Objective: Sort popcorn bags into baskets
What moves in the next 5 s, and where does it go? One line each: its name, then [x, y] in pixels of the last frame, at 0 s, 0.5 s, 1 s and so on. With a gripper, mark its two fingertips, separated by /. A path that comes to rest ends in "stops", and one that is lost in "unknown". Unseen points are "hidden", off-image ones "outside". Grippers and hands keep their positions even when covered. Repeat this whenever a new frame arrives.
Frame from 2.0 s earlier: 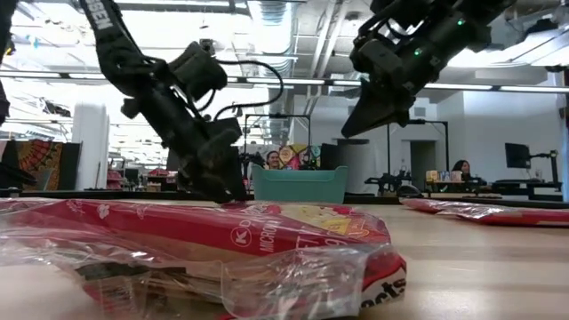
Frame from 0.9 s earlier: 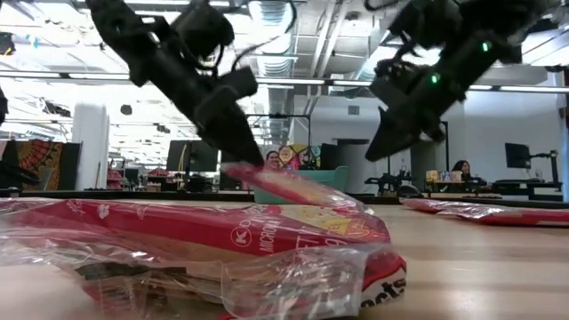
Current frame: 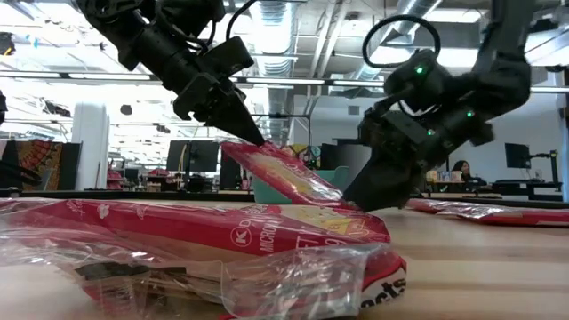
red popcorn bag: [286, 178] [284, 178] [308, 148] [308, 157] [307, 166] [305, 174] [305, 174] [304, 177] stops
robot's left gripper: [266, 142]/[266, 142] [265, 142]/[265, 142] [265, 129]/[265, 129] [242, 129]/[242, 129] [231, 138]/[231, 138] [232, 139]/[232, 139] [232, 139]/[232, 139] [232, 140]/[232, 140] [222, 146]/[222, 146] [147, 143]/[151, 142] [108, 175]/[104, 163]
robot's right gripper: [346, 196]/[347, 212] [331, 192]/[329, 199] [336, 140]/[336, 141] [326, 121]/[326, 121] [321, 152]/[321, 152] [322, 160]/[322, 160] [321, 162]/[320, 161] [319, 160]/[316, 155] [318, 150]/[317, 145] [308, 112]/[310, 114] [301, 108]/[302, 114]

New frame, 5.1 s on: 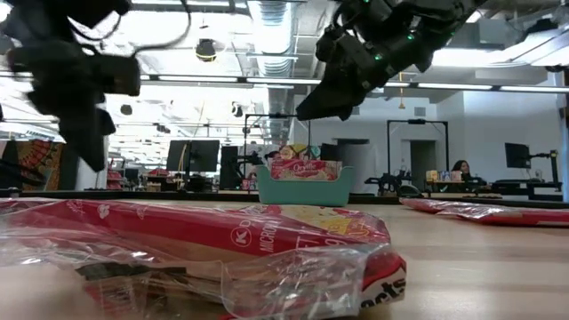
red popcorn bag: [31, 208] [31, 208] [33, 203] [124, 163] [193, 117] [218, 78] [238, 49] [256, 72] [287, 100] [292, 100] [299, 109]
robot's left gripper: [104, 171]/[92, 158] [91, 201]/[60, 201] [45, 236]/[40, 236] [192, 144]/[192, 144] [237, 57]/[237, 57] [241, 19]/[241, 19] [242, 15]/[242, 15] [234, 48]/[237, 45] [258, 41]/[261, 35] [293, 68]/[291, 67] [296, 68]/[296, 68]
robot's right gripper: [298, 108]/[298, 115] [293, 71]/[292, 81] [295, 77]/[295, 87] [295, 89]/[299, 98] [287, 82]/[297, 101] [262, 42]/[273, 61] [255, 40]/[264, 53] [268, 69]/[268, 70] [307, 90]/[307, 90] [305, 83]/[305, 83] [311, 77]/[312, 82]

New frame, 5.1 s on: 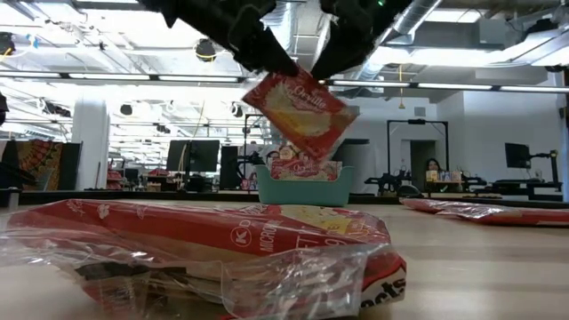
red popcorn bag: [300, 111] [308, 101] [307, 98] [308, 142] [305, 164] [304, 169] [303, 174] [303, 177] stops
robot's left gripper: [298, 72]/[298, 72] [296, 65]/[296, 65] [289, 76]/[290, 75] [291, 126]/[293, 126] [292, 142]/[293, 142] [287, 150]/[288, 151] [285, 151]/[287, 151] [281, 150]/[286, 152] [278, 134]/[284, 137] [236, 121]/[235, 116] [61, 102]/[36, 74]
robot's right gripper: [313, 75]/[316, 80] [343, 83]/[344, 90] [344, 96]/[344, 96] [334, 132]/[334, 132] [332, 155]/[332, 155] [333, 165]/[333, 165] [334, 167]/[334, 167] [335, 168]/[338, 167] [333, 149]/[338, 148] [325, 100]/[330, 104] [327, 85]/[327, 93]

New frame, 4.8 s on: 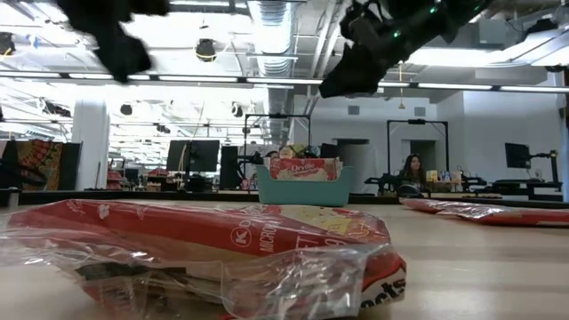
red popcorn bag: hidden hidden hidden hidden [115, 175] [142, 205] [141, 204] [156, 197] [196, 182] [228, 172] [237, 169]
robot's left gripper: [133, 84]/[121, 67] outside outside outside [173, 112]/[173, 112] [187, 145]/[188, 145] [190, 197]/[187, 200] [182, 226]/[181, 226] [228, 164]/[228, 164] [248, 135]/[248, 135] [249, 133]/[249, 133]
robot's right gripper: [320, 88]/[322, 95] [333, 71]/[332, 80] [338, 64]/[337, 73] [336, 77]/[340, 84] [323, 72]/[327, 93] [305, 111]/[313, 139] [306, 114]/[312, 141] [305, 119]/[311, 144] [304, 130]/[313, 153] [247, 164]/[266, 185] [249, 192]/[252, 194]

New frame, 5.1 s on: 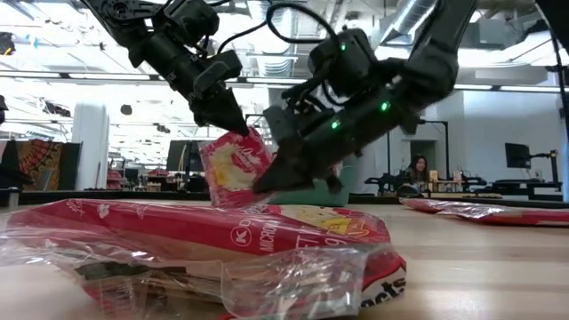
red popcorn bag: [238, 169] [260, 154] [281, 139] [296, 130] [301, 132] [305, 137] [307, 158] [306, 166] [305, 169] [305, 170] [303, 174]
robot's left gripper: [249, 133]/[249, 133] [256, 125]/[256, 125] [269, 107]/[268, 99] [272, 102]/[271, 96] [280, 82]/[280, 82] [288, 123]/[288, 123] [292, 145]/[292, 145] [287, 152]/[287, 152] [286, 158]/[288, 158] [284, 162]/[286, 162] [279, 163]/[286, 164]
robot's right gripper: [257, 189]/[258, 190] [318, 151]/[319, 152] [341, 135]/[340, 136] [329, 119]/[329, 119] [327, 111]/[332, 111] [336, 96]/[345, 96] [339, 100]/[349, 99] [331, 106]/[341, 106] [320, 148]/[329, 146] [300, 167]/[306, 164] [307, 176]/[309, 175]

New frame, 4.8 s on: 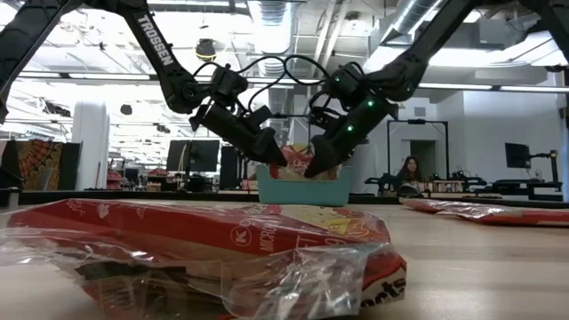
red popcorn bag: [445, 207] [445, 207] [445, 207] [445, 207] [444, 207] [440, 205] [427, 186] [383, 113] [389, 178] [391, 204] [360, 205]
robot's left gripper: [283, 162]/[286, 162] [280, 148]/[289, 151] [271, 117]/[277, 117] [274, 115]/[276, 108] [274, 119]/[277, 113] [273, 118]/[277, 111] [271, 121]/[276, 115] [292, 122]/[298, 114] [283, 157]/[287, 151] [281, 159]/[285, 153] [278, 162]/[283, 156]
robot's right gripper: [304, 176]/[308, 175] [308, 177]/[311, 177] [317, 163]/[319, 163] [380, 155]/[385, 157] [426, 192]/[448, 195] [426, 219]/[448, 219] [427, 203]/[428, 203] [379, 100]/[379, 101] [361, 149]/[367, 156] [380, 190]/[395, 197] [401, 195]/[409, 203]

